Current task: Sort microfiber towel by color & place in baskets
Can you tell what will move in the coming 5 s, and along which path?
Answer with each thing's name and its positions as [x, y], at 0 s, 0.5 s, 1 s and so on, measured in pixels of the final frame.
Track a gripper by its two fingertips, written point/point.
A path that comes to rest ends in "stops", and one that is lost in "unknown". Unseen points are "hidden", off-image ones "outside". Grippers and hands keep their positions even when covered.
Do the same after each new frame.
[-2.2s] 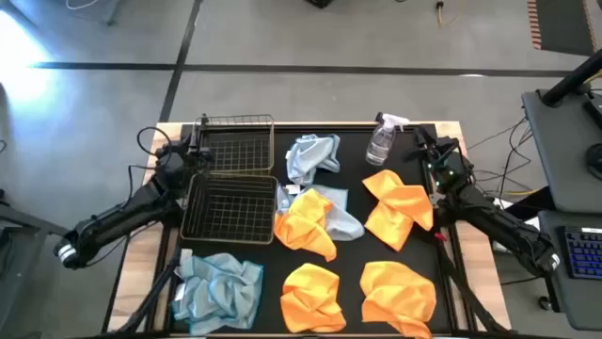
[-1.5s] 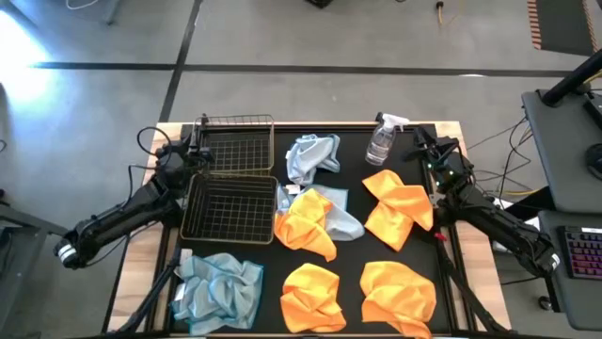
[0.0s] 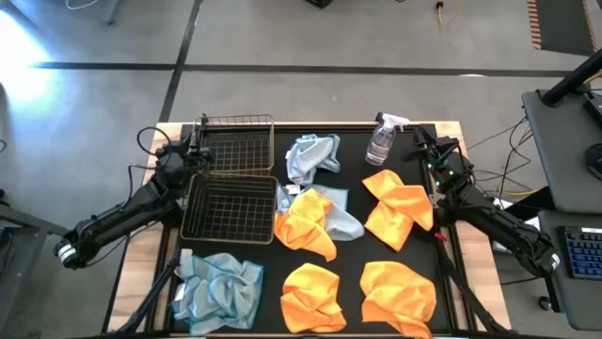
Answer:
left gripper: [196, 130]/[213, 158] [196, 130]/[213, 158] [196, 130]/[213, 158] [196, 130]/[213, 158] [196, 130]/[213, 158] [196, 130]/[213, 158] [196, 130]/[213, 158] [196, 130]/[213, 158] [196, 130]/[213, 158] [199, 131]/[214, 160] [208, 133]/[216, 163]

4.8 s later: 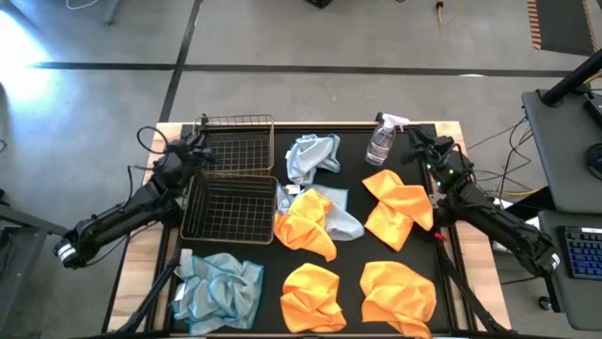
left gripper: [203, 132]/[215, 161] [215, 135]/[218, 165] [221, 137]/[221, 165] [218, 134]/[221, 161] stops
right gripper: [402, 161]/[411, 131] [403, 159]/[407, 131] [399, 154]/[401, 128] [405, 146]/[403, 124] [396, 148]/[394, 125] [388, 149]/[384, 125] [391, 171]/[389, 147] [392, 201]/[392, 175] [394, 206]/[394, 183] [394, 206]/[396, 189] [393, 201]/[395, 194]

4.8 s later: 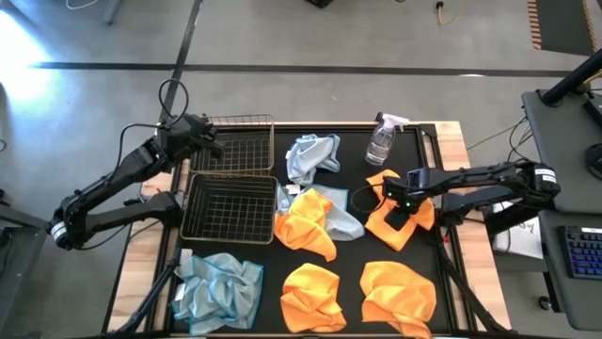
orange microfiber towel: [397, 209] [395, 207] [393, 206] [365, 195] [339, 173] [317, 151] [290, 149] [277, 130] [261, 136] [248, 143] [253, 150]
right gripper: [394, 202]/[396, 194] [391, 199]/[392, 195] [388, 198]/[389, 194] [371, 188]/[372, 185] [353, 169]/[354, 165] [331, 147]/[332, 143] [301, 140]/[302, 137] [286, 118]/[287, 114] [268, 123]/[269, 119] [255, 129]/[256, 123] [267, 137]/[269, 121]

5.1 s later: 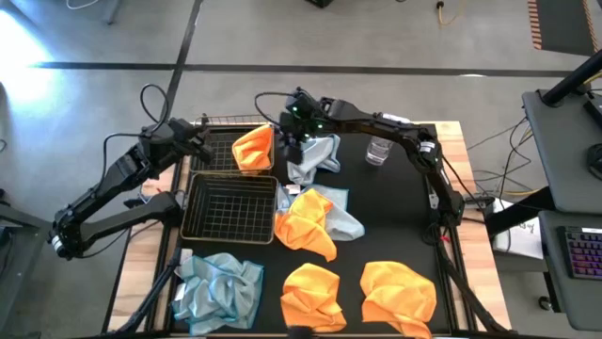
light blue microfiber towel: [310, 157] [310, 157] [310, 157] [310, 157] [310, 158] [306, 160] [303, 163] [303, 163] [298, 159] [293, 153] [282, 149]
right gripper: [274, 139]/[277, 121] [297, 149]/[300, 127] [308, 157]/[309, 136] [312, 161]/[313, 140] [314, 161]/[315, 144] [314, 157]/[315, 152] [313, 157]/[314, 153] [314, 158]/[315, 154] [308, 152]/[309, 149] [299, 141]/[300, 137] [282, 133]/[282, 129]

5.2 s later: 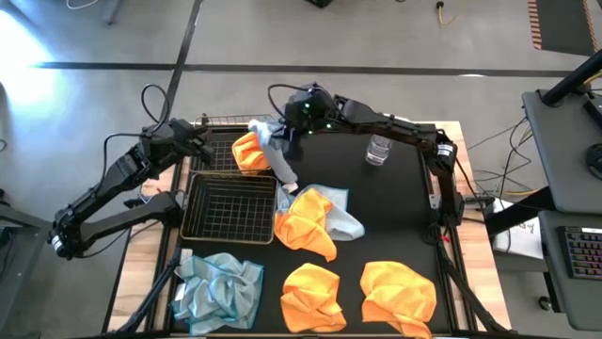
light blue microfiber towel: [273, 150] [265, 169] [236, 182] [244, 201] [249, 214] stops
right gripper: [272, 136]/[272, 132] [255, 157]/[254, 153] [244, 154]/[243, 150] [246, 178]/[245, 173] [251, 196]/[250, 189] [260, 206]/[257, 192] [289, 211]/[289, 188] [297, 215]/[297, 193] [302, 219]/[302, 199] [305, 217]/[305, 206] [305, 214]/[305, 209]

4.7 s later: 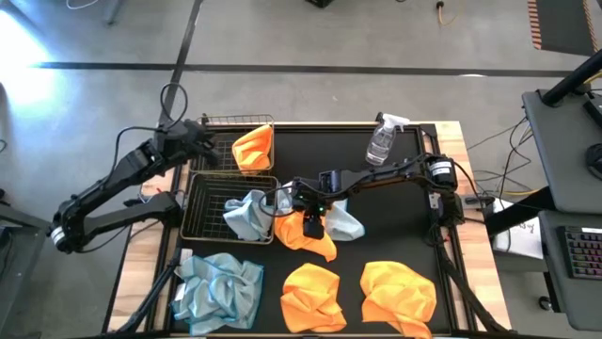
orange microfiber towel: [306, 227] [306, 227] [305, 224] [283, 194] [259, 152] [251, 138] [248, 143] [246, 148] [244, 153] stops
right gripper: [305, 214]/[305, 209] [305, 214]/[305, 209] [296, 204]/[296, 199] [273, 171]/[273, 166] [260, 126]/[261, 122] [251, 114]/[252, 109] [242, 126]/[243, 121] [240, 137]/[244, 125] [258, 153]/[258, 129] [284, 166]/[285, 142] [295, 187]/[295, 164]

